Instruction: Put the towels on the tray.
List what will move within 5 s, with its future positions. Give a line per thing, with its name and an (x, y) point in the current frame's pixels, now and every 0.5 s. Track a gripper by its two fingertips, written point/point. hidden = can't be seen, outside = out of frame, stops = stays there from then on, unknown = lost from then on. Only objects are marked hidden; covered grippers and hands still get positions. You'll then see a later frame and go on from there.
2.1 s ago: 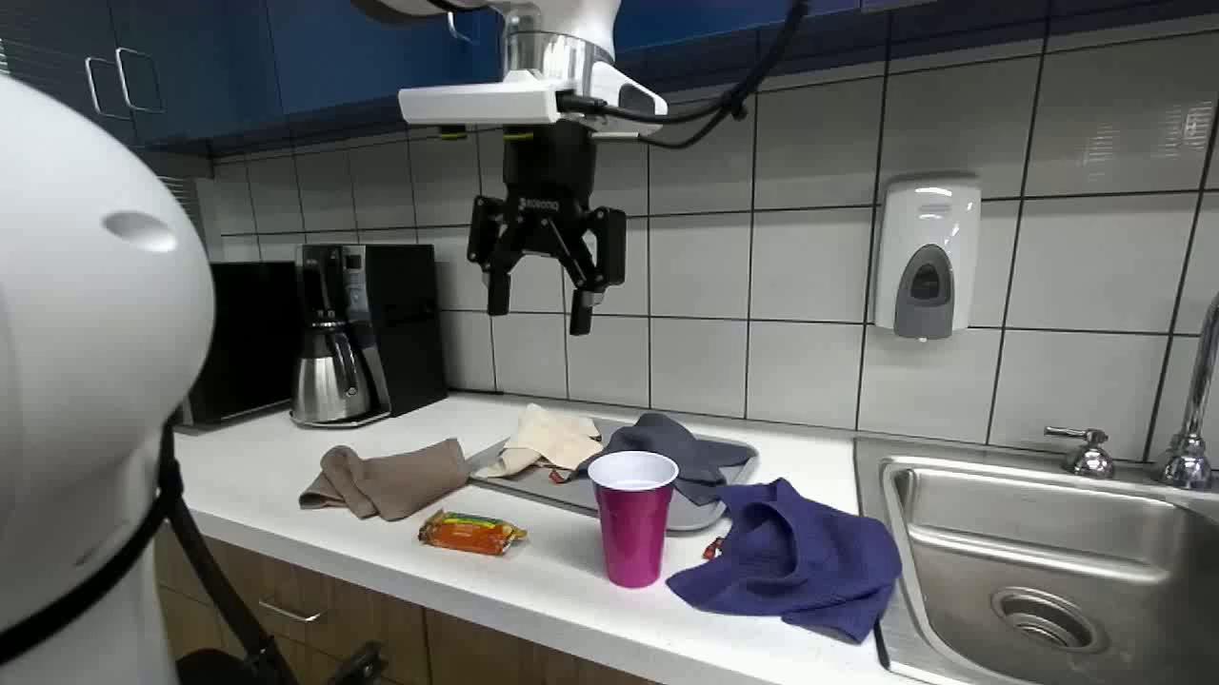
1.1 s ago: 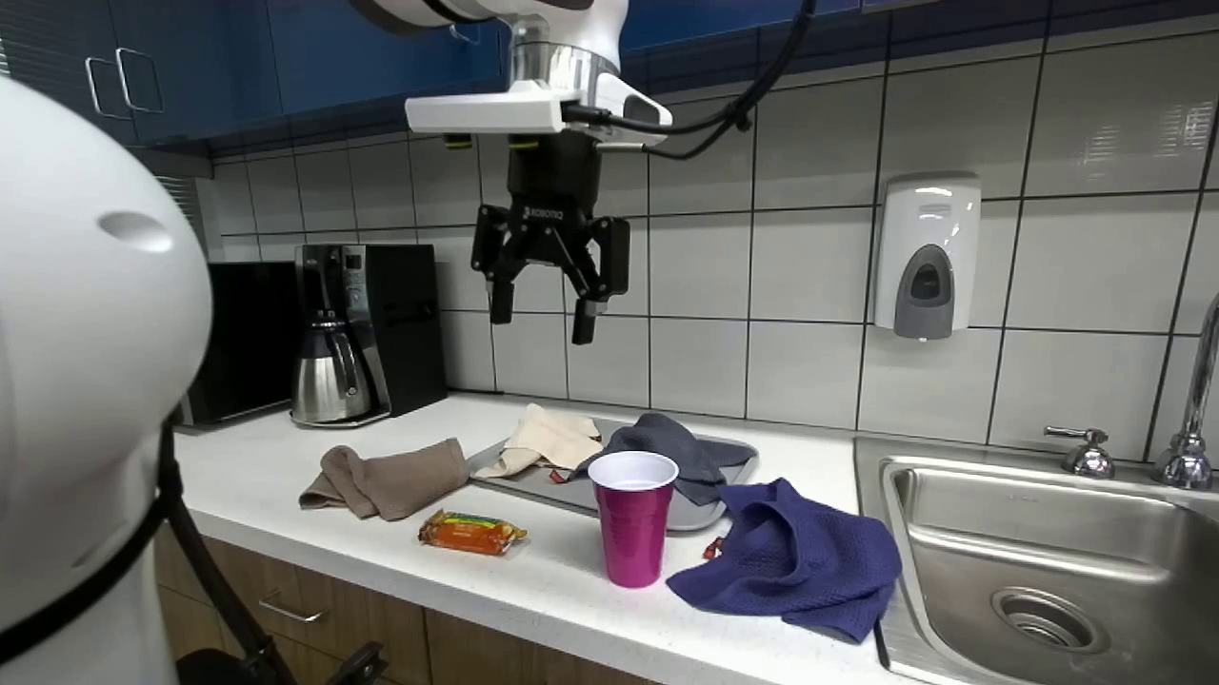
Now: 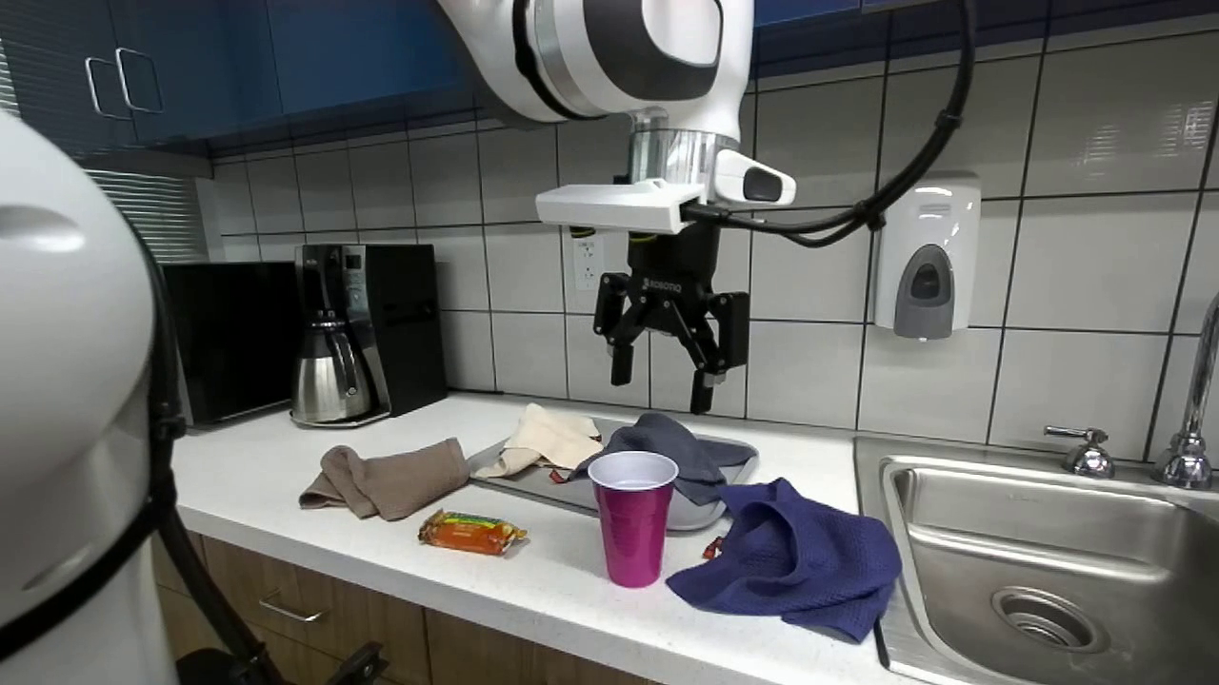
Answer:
gripper: (700, 412)/(623, 387) (761, 433)/(684, 406) (802, 467)/(729, 437) (839, 504)/(764, 469) (868, 540)/(789, 499) (866, 548)/(791, 506) (850, 529)/(783, 492) (856, 541)/(791, 506) (847, 572)/(783, 536) (844, 584)/(780, 547) (823, 572)/(787, 551)

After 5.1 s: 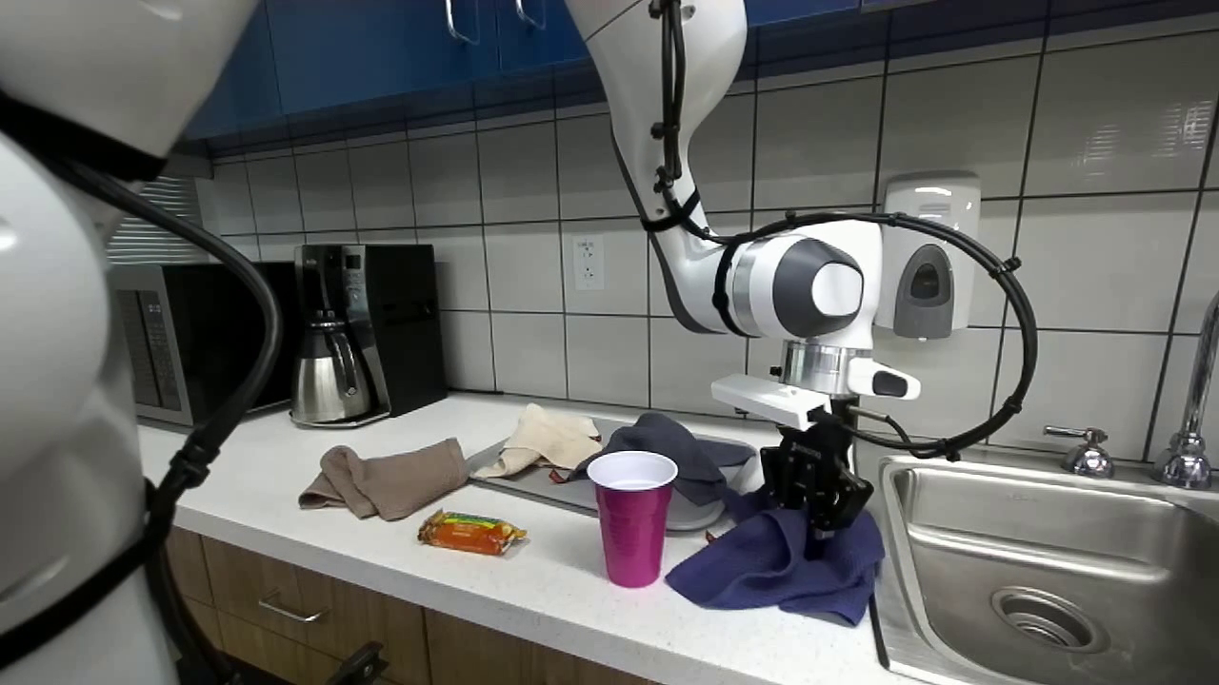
navy blue towel: (783, 558) (778, 532) (777, 504) (772, 471) (752, 442) (727, 416) (709, 424) (694, 435) (685, 449) (676, 459) (674, 464)
gripper: (816, 561)/(791, 547) (803, 515)/(795, 511) (800, 484)/(792, 480) (797, 449)/(789, 445) (777, 424)/(769, 421) (748, 396)/(741, 394) (728, 391)/(721, 389) (712, 417)/(706, 415) (699, 435)/(693, 432) (688, 452)/(682, 449) (686, 460)/(673, 454)

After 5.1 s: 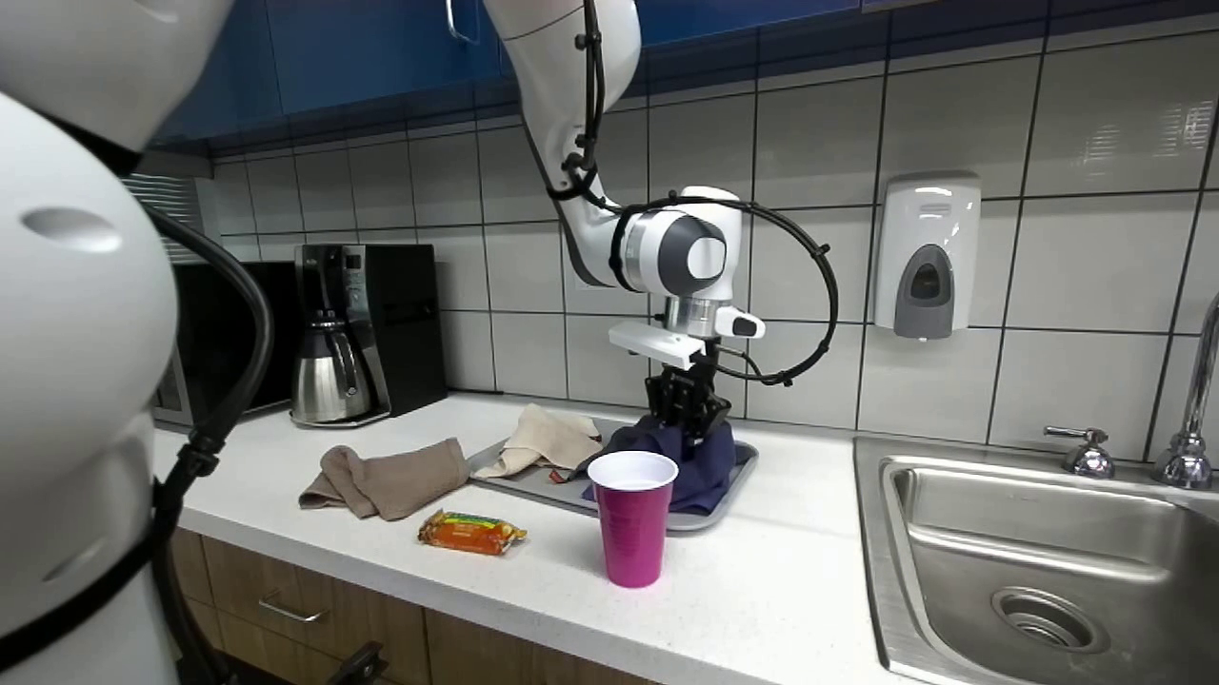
gripper: (688, 460)/(670, 452) (690, 442)/(646, 424) (673, 422)/(624, 405) (645, 410)/(592, 399) (608, 406)/(553, 397) (569, 402)/(512, 396) (527, 401)/(469, 397) (494, 404)/(434, 401) (464, 414)/(403, 413) (439, 429)/(376, 430) (424, 443)/(361, 447)

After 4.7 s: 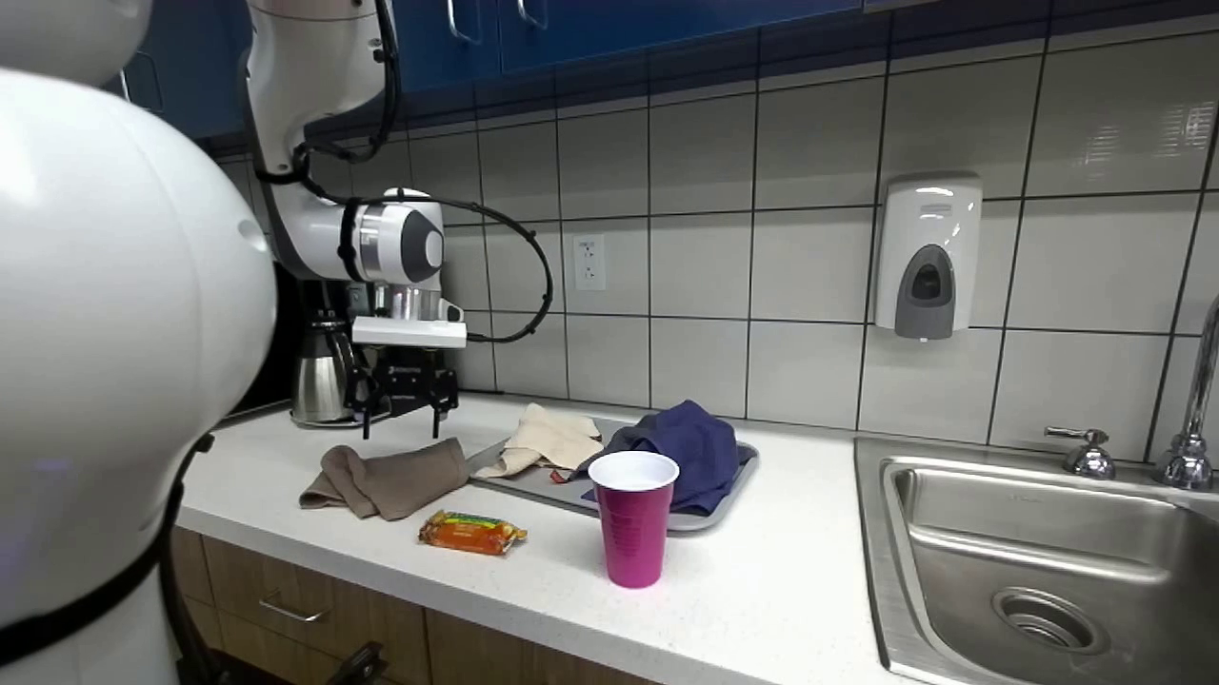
brown towel: (387, 479) (387, 479) (387, 479) (387, 479) (387, 479) (389, 479) (390, 476) (392, 472) (394, 465) (399, 451) (406, 437)
gripper: (433, 435)/(370, 437) (419, 443)/(356, 448) (407, 440)/(344, 445) (399, 452)/(336, 459) (401, 467)/(340, 475) (408, 472)/(349, 482) (398, 473)/(365, 479) (387, 473)/(379, 474) (390, 464)/(382, 465) (398, 434)/(390, 436) (400, 412)/(392, 414)

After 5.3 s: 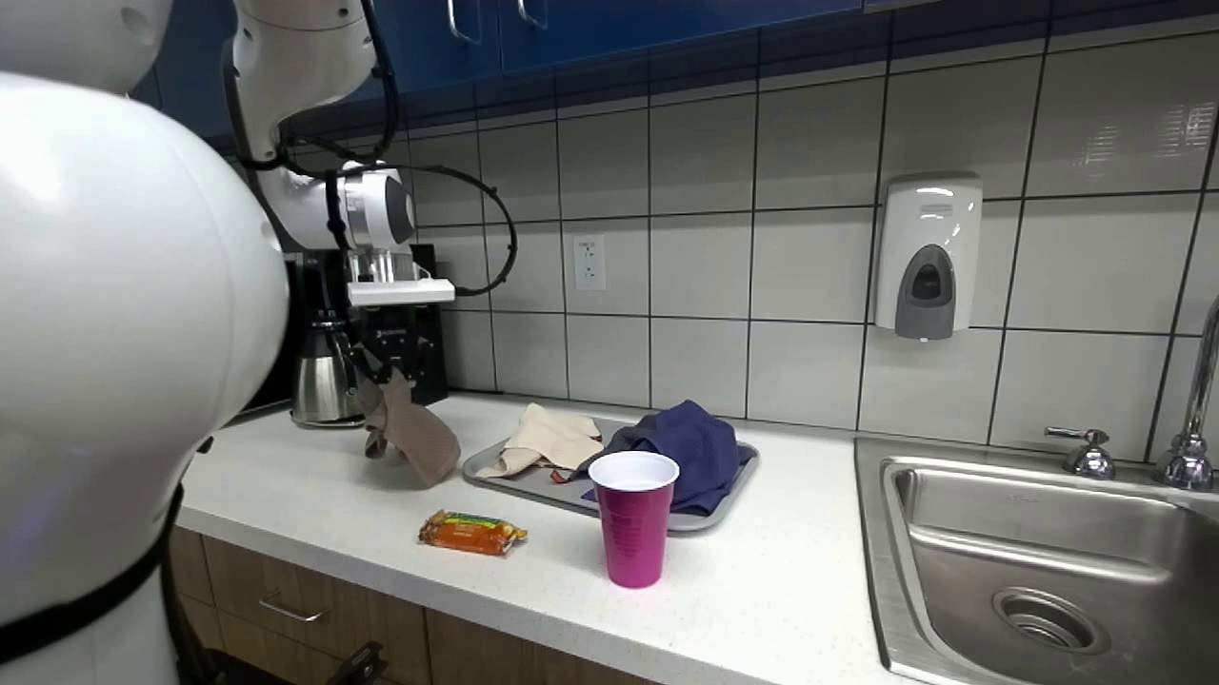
brown towel: (409, 430) (434, 418) (463, 417) (490, 417) (511, 419) (533, 421) (550, 430) (554, 442) (560, 448) (570, 449) (572, 448)
gripper: (403, 403)/(396, 405) (428, 390)/(421, 392) (460, 388)/(453, 389) (497, 386)/(490, 387) (527, 378)/(520, 379) (543, 382)/(536, 383) (569, 397)/(562, 397) (571, 418)/(564, 419) (573, 428)/(566, 428) (590, 433)/(583, 433) (592, 418)/(558, 418)

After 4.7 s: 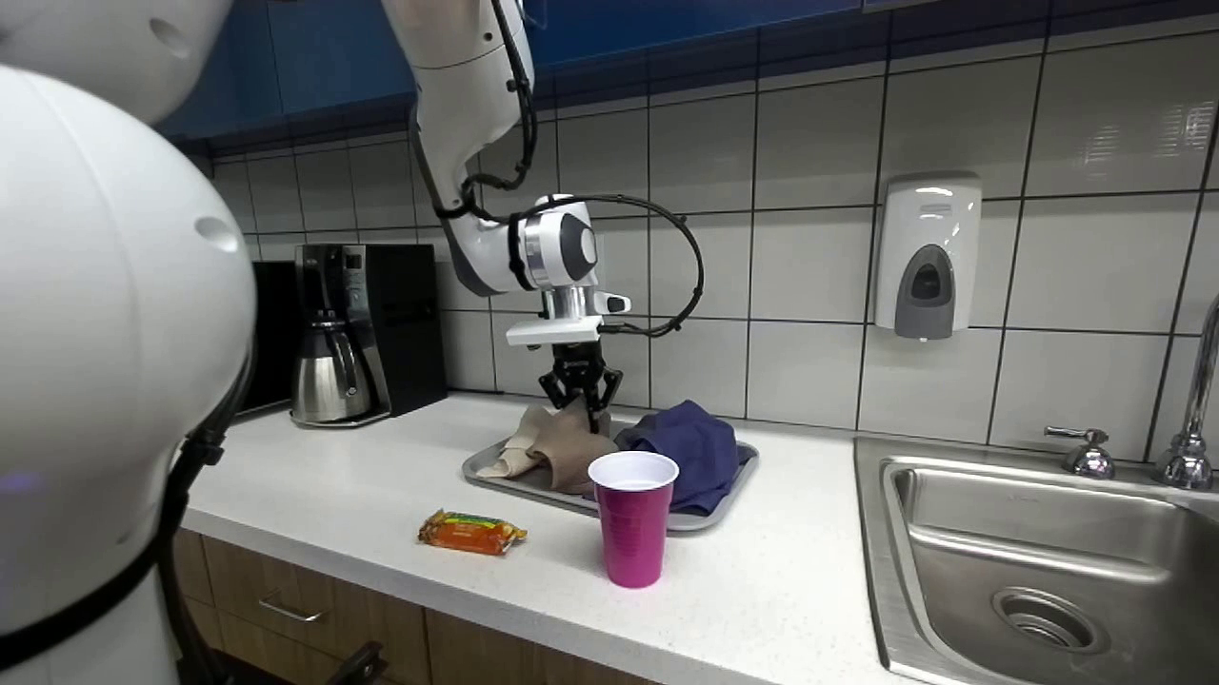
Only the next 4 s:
gripper: (595, 434)/(580, 434) (590, 402)/(547, 401) (585, 364)/(533, 365) (580, 361)/(526, 362) (569, 366)/(514, 366) (561, 370)/(503, 370) (542, 371)/(481, 372) (524, 356)/(458, 357) (516, 348)/(449, 348)

